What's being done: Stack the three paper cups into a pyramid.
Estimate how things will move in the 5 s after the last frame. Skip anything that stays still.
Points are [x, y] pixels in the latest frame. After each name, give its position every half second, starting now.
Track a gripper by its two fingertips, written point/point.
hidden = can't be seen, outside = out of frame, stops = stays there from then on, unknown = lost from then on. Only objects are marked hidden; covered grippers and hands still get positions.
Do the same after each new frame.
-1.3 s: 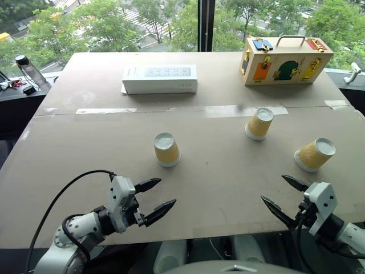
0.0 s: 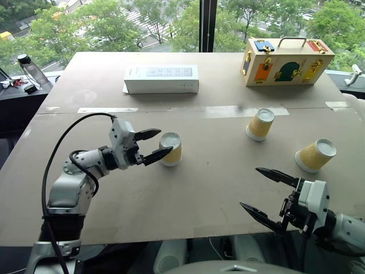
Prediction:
yellow paper cup: [170, 150] [170, 151] [169, 151] [168, 151] [172, 147] [193, 143] [198, 143] stops
yellow paper cup: [314, 155] [314, 155] [314, 155] [314, 155] [314, 155] [314, 155] [314, 155] [314, 155] [314, 155] [311, 151] [268, 147]
left gripper: [161, 131]/[173, 147] [164, 134]/[174, 152] [162, 134]/[173, 154] [160, 134]/[172, 153] [166, 136]/[178, 148] [190, 133]/[200, 144] [194, 138]/[202, 155] [192, 146]/[198, 169] [192, 152]/[196, 182] [190, 151]/[196, 180] [168, 156]/[176, 182]
right gripper: [255, 168]/[239, 202] [256, 165]/[238, 198] [255, 164]/[238, 197] [254, 165]/[237, 197] [255, 167]/[237, 200] [263, 168]/[242, 197] [284, 161]/[264, 181] [308, 152]/[291, 161] [326, 146]/[310, 143] [321, 141]/[307, 141] [277, 133]/[262, 140]

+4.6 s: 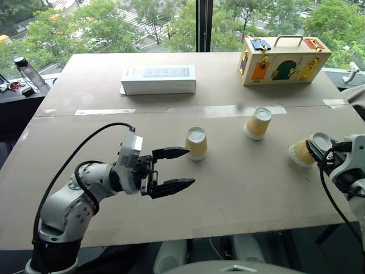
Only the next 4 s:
yellow paper cup: [310, 150] [253, 145] [227, 145] [220, 147] stops
yellow paper cup: [259, 124] [259, 124] [259, 124] [259, 124] [259, 124] [259, 124] [257, 122] [225, 113] [214, 120]
left gripper: [190, 151]/[196, 180] [160, 158]/[168, 182] [146, 163]/[156, 185] [141, 164]/[152, 186] [146, 161]/[156, 184] [151, 155]/[160, 181] [151, 157]/[161, 182] [134, 159]/[144, 183] [127, 159]/[137, 183]
right gripper: [320, 139]/[306, 140] [261, 130]/[247, 141] [234, 129]/[220, 143] [226, 130]/[213, 146] [241, 104]/[222, 126] [263, 108]/[246, 116] [265, 110]/[251, 115] [231, 92]/[217, 108] [216, 99]/[205, 117]

